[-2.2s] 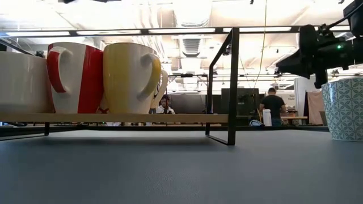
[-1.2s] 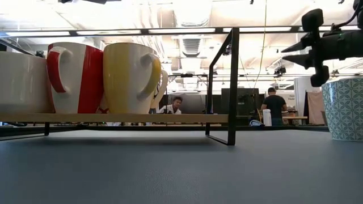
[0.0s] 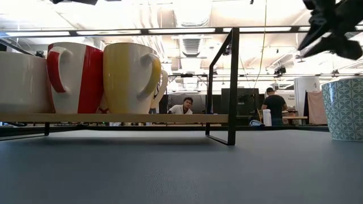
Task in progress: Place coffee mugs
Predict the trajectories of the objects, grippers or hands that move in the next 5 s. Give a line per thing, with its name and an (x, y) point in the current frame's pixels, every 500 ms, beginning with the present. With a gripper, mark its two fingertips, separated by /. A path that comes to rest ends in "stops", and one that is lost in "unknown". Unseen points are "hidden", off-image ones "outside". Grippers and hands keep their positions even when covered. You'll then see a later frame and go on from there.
green patterned mug: (352, 109) (352, 109) (352, 109) (350, 109) (347, 109) (292, 109) (246, 109) (220, 113) (199, 113) (190, 114) (190, 114)
robot's left gripper: (97, 3)/(98, 0) (95, 4)/(95, 0) (92, 6)/(92, 3) (91, 5)/(91, 2) (91, 5)/(91, 2) (91, 5)/(91, 2) (87, 12)/(87, 9) (77, 19)/(76, 16) (73, 15)/(72, 12) stops
robot's right gripper: (296, 61)/(299, 66) (324, 83)/(334, 89) (327, 94)/(333, 98) (337, 97)/(339, 100) (341, 112)/(342, 112) (299, 106)/(299, 106) (254, 107)/(254, 107) (229, 110)/(229, 110) (209, 108)/(209, 108) (198, 108)/(199, 108) (197, 96)/(201, 98)

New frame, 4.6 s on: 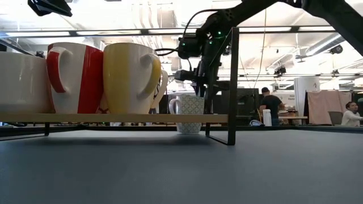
white mug with blue flower: hidden hidden hidden hidden hidden hidden hidden (332, 46) (275, 67) (232, 87) (217, 94)
robot's left gripper: (73, 15)/(71, 11) (72, 15)/(71, 11) (72, 14)/(71, 11) (71, 14)/(70, 11) (65, 13)/(63, 8) (65, 12)/(63, 7) (66, 13)/(64, 8) (68, 14)/(67, 9) (67, 15)/(66, 10) (64, 17)/(63, 12) (64, 17)/(62, 12)
robot's right gripper: (196, 108)/(199, 109) (197, 90)/(201, 92) (233, 50)/(236, 52) (320, 6)/(322, 16) outside outside outside (358, 31)/(357, 32) (252, 65)/(252, 66) (231, 77)/(231, 77) (225, 80)/(230, 83)

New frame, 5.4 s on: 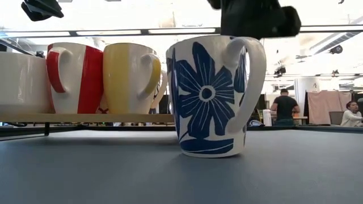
white mug with blue flower: (210, 96) (219, 99) stops
robot's left gripper: (63, 16)/(61, 11) (77, 4)/outside outside outside outside (174, 18)/(176, 15) (176, 25)/(178, 22) (182, 45)/(182, 45) (186, 81)/(186, 82) (189, 84)/(189, 84) (187, 100)/(188, 101)
robot's right gripper: (222, 38)/(231, 50) (250, 10)/(255, 19) (275, 49)/(278, 55) (291, 60)/(290, 67) (323, 93)/(320, 99) (333, 119)/(330, 124) (329, 120)/(327, 124) stops

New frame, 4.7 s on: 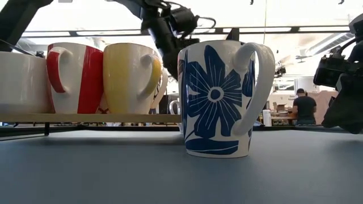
green patterned mug: (191, 114) (190, 114) (190, 112) (188, 98) (188, 93) (187, 87) (187, 82) (185, 84) (184, 86) (184, 88) (188, 89)
robot's left gripper: (189, 87)/(189, 87) (187, 101)/(188, 102) (189, 101)/(189, 101) (181, 84)/(181, 84) (175, 79)/(175, 79) (171, 68)/(171, 68) (172, 65)/(171, 65) (172, 68)/(171, 68) (171, 67)/(170, 67) (171, 68)/(168, 68) (174, 66)/(172, 66)

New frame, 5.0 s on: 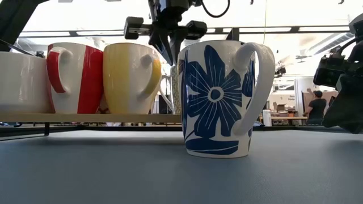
robot's left gripper: (174, 65)/(172, 65) (175, 43)/(173, 43) (177, 22)/(174, 21) (167, 3)/(163, 2) outside outside outside outside outside outside (195, 22)/(187, 18)

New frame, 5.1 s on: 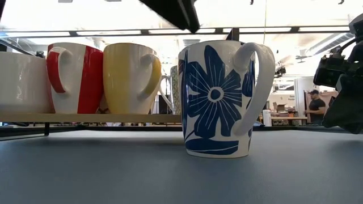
white mug with blue flower: (219, 99) (219, 99) (218, 97) (214, 89) (208, 73) (202, 56) (198, 65) (196, 78) stops
robot's left gripper: (195, 27)/(187, 24) (196, 51)/(188, 49) (197, 57)/(192, 56) (195, 55)/(195, 55) (190, 28)/(190, 28) (190, 13)/(190, 13) (183, 38)/(183, 38) (186, 47)/(186, 47) (186, 50)/(185, 49) (178, 34)/(177, 34) (143, 14)/(141, 13)

